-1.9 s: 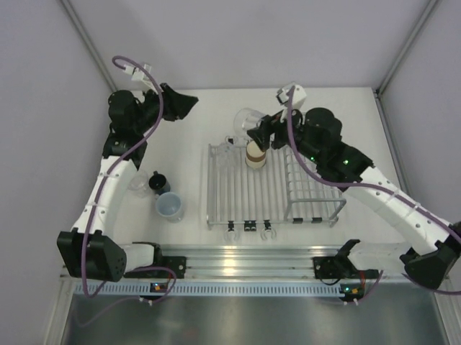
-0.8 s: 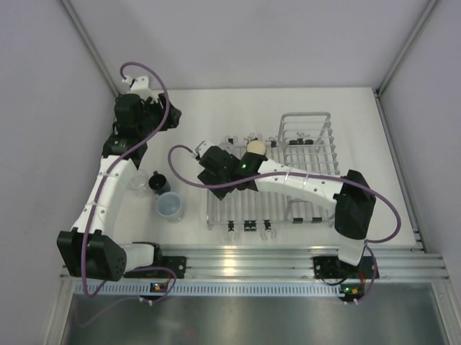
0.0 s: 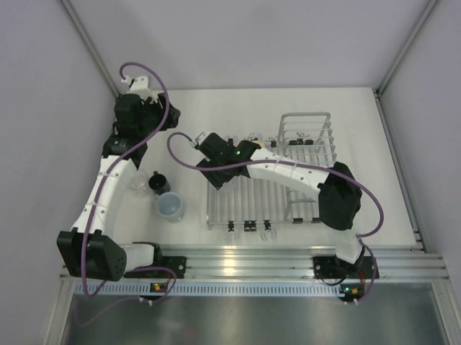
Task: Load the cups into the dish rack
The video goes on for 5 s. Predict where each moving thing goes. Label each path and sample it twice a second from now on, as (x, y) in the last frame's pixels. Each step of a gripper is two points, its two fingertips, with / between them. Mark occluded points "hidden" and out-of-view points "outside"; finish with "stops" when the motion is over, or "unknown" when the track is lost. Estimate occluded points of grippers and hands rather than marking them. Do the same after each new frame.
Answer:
pale blue mug: (170, 207) (170, 207) (170, 207) (170, 207) (170, 207) (170, 207) (170, 207) (170, 207) (170, 207) (171, 205) (181, 183)
robot's left gripper: (166, 114)/(179, 112) (165, 114)/(179, 112) (164, 115)/(180, 113) (164, 115)/(179, 112) (156, 115)/(176, 112) (156, 146)/(181, 145) (164, 190)/(185, 185) (171, 200)/(194, 194) (172, 202)/(191, 197) (180, 204)/(180, 204) (187, 179)/(188, 179)
robot's right gripper: (217, 182)/(229, 170) (216, 178)/(229, 166) (215, 180)/(231, 165) (217, 180)/(234, 164) (223, 169)/(243, 153) (245, 159)/(270, 144) (251, 162)/(275, 149) (256, 165)/(280, 151) (260, 167)/(284, 153) (262, 168)/(287, 155) (264, 168)/(289, 155)

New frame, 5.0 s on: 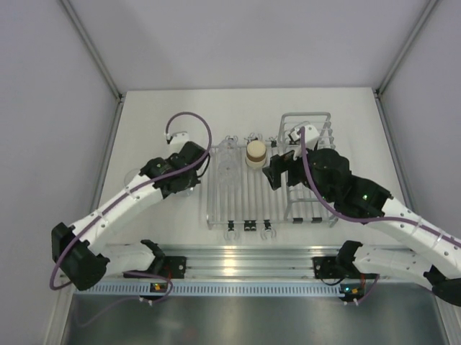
pale blue mug: (181, 183) (192, 141) (240, 147) (246, 143) (247, 144) (247, 145) (245, 143) (246, 144) (245, 145) (252, 143) (254, 155)
robot's left gripper: (187, 179)/(188, 179) (195, 143)/(196, 143) (235, 150)/(235, 150) (238, 145)/(238, 145) (237, 147)/(237, 147) (238, 147)/(237, 147) (237, 146)/(236, 146) (238, 148)/(237, 149) (237, 153)/(238, 155) (227, 159)/(232, 162) (195, 142)/(208, 144)
robot's right gripper: (264, 168)/(289, 155) (271, 159)/(297, 148) (271, 149)/(286, 132) (271, 154)/(278, 132) (262, 152)/(267, 132) (257, 150)/(262, 131) (256, 144)/(260, 131) (254, 143)/(260, 132) (252, 144)/(260, 134) (257, 138)/(269, 129) (252, 149)/(268, 140)

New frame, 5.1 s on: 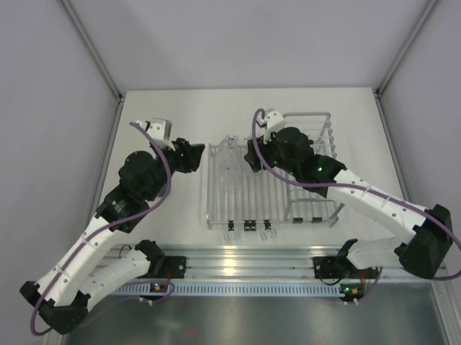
pale blue mug: (255, 159) (253, 170) (253, 174) stops
robot's left gripper: (189, 142)/(203, 145) (181, 145)/(197, 148) (179, 147)/(195, 150) (178, 148)/(194, 152) (177, 149)/(194, 152) (177, 149)/(194, 152) (177, 149)/(194, 153) (164, 161)/(182, 159) (158, 178)/(177, 172) (157, 181)/(174, 174) (164, 180)/(173, 177)
robot's right gripper: (247, 156)/(262, 147) (243, 162)/(259, 154) (241, 168)/(257, 160) (240, 171)/(256, 164) (241, 171)/(257, 164) (239, 172)/(261, 163) (243, 167)/(266, 159) (252, 152)/(278, 143) (274, 142)/(303, 133) (285, 148)/(314, 139) (286, 151)/(315, 143)

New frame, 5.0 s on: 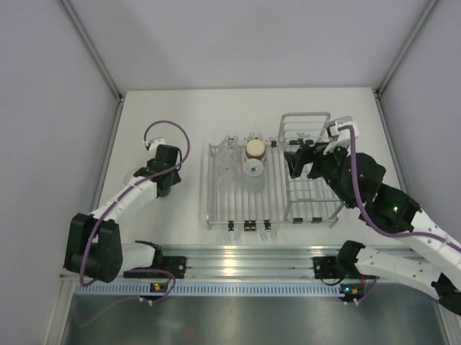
dark blue mug: (159, 184) (166, 175) (186, 144) (221, 139) (232, 143) (237, 144) (240, 147) (243, 151) (246, 153) stops
robot's left gripper: (165, 180)/(173, 178) (171, 177)/(173, 177) (190, 132)/(191, 132) (218, 133)/(219, 133) (229, 141)/(229, 141) (233, 141)/(233, 141) (234, 144)/(234, 144) (237, 148)/(237, 148) (241, 151)/(240, 151) (241, 152)/(240, 152) (239, 153)/(238, 155)
robot's right gripper: (286, 152)/(315, 143) (289, 154)/(318, 146) (296, 156)/(326, 150) (291, 154)/(316, 144) (255, 158)/(275, 143) (245, 159)/(261, 141) (244, 159)/(259, 140) (241, 158)/(255, 138) (239, 159)/(248, 143) (239, 159)/(247, 144) (237, 160)/(246, 146)

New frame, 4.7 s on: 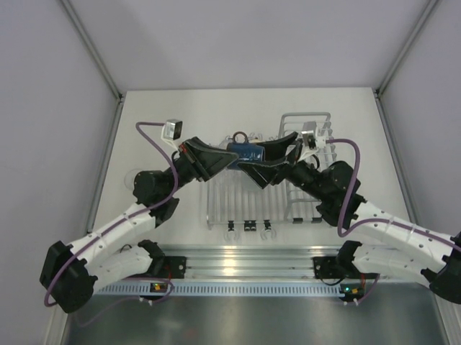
dark blue mug: (245, 155) (244, 155) (244, 155) (248, 151) (260, 144) (266, 152) (259, 169) (243, 186) hidden hidden hidden
robot's left gripper: (239, 153)/(239, 153) (240, 153)/(238, 155) (232, 158)/(233, 161) (224, 162)/(228, 165) (201, 162)/(210, 164) (178, 155)/(191, 155) (163, 155)/(179, 154) (158, 156)/(175, 155) (156, 156)/(174, 155) stops
robot's right gripper: (239, 160)/(246, 145) (237, 160)/(247, 146) (237, 161)/(247, 147) (240, 155)/(252, 142) (252, 147)/(265, 136) (260, 152)/(273, 143) (258, 169)/(273, 159) (235, 192)/(249, 178) (228, 197)/(241, 183) (218, 207)/(230, 193) (212, 209)/(224, 195)

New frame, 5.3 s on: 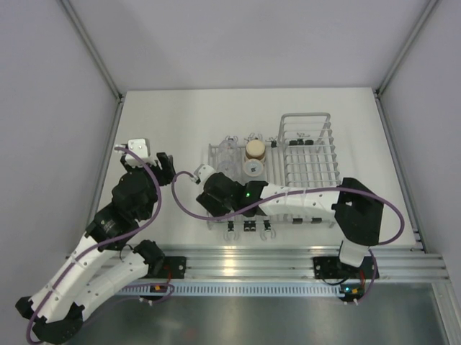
clear glass cup: hidden hidden hidden hidden hidden (138, 183) (138, 183) (138, 183) (139, 183) (141, 184) (145, 161)
robot's left gripper: (151, 158)/(171, 156) (151, 158)/(171, 156) (151, 158)/(171, 156) (150, 158)/(171, 156) (148, 159)/(169, 156) (156, 163)/(177, 162) (144, 172)/(162, 168) (137, 177)/(155, 172) (145, 182)/(150, 181) (150, 180)/(150, 180) (159, 145)/(159, 145)
robot's right gripper: (212, 209)/(223, 196) (212, 210)/(224, 196) (211, 210)/(225, 193) (216, 208)/(232, 191) (224, 196)/(242, 179) (275, 163)/(299, 150) (279, 163)/(303, 151) (279, 165)/(302, 153) (277, 166)/(299, 154) (274, 167)/(296, 155) (279, 163)/(301, 153)

